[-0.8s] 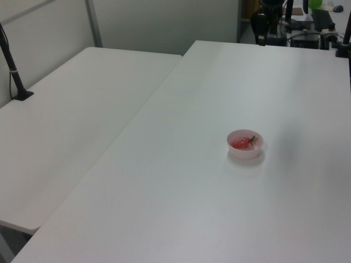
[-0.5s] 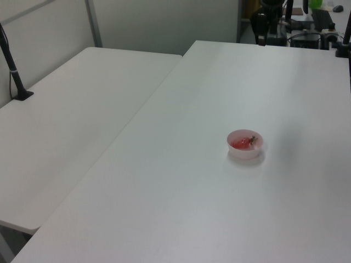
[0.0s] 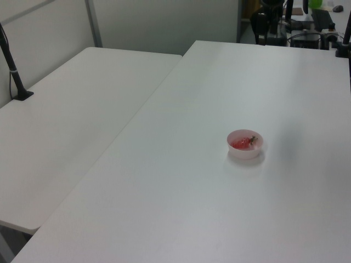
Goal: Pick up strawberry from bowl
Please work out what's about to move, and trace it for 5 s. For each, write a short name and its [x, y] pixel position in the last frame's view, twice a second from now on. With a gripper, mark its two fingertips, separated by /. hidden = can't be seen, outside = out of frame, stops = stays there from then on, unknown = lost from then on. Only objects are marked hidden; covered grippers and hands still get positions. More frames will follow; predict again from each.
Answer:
gripper: [273, 34]/[263, 45] [274, 33]/[268, 44] [275, 42]/[276, 53] [267, 77]/[264, 92] [259, 116]/[250, 131] [253, 133]/[244, 148] [251, 138]/[244, 152] [249, 130]/[240, 145] [249, 131]/[241, 149] [245, 136]/[237, 154] [245, 140]/[239, 153]

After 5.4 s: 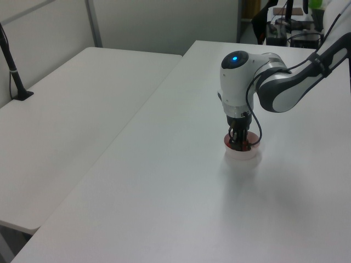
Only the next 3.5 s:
red strawberry: [240, 146] [236, 138] [230, 122] [233, 96] [248, 84] [251, 102] [240, 111] [232, 116]
gripper: [244, 144]/[240, 152] [240, 136]/[236, 144] [234, 121]/[229, 128] [236, 93]/[231, 100] [254, 80]/[251, 86] [257, 81]/[252, 94] [261, 56]/[252, 69] [262, 41]/[250, 52]

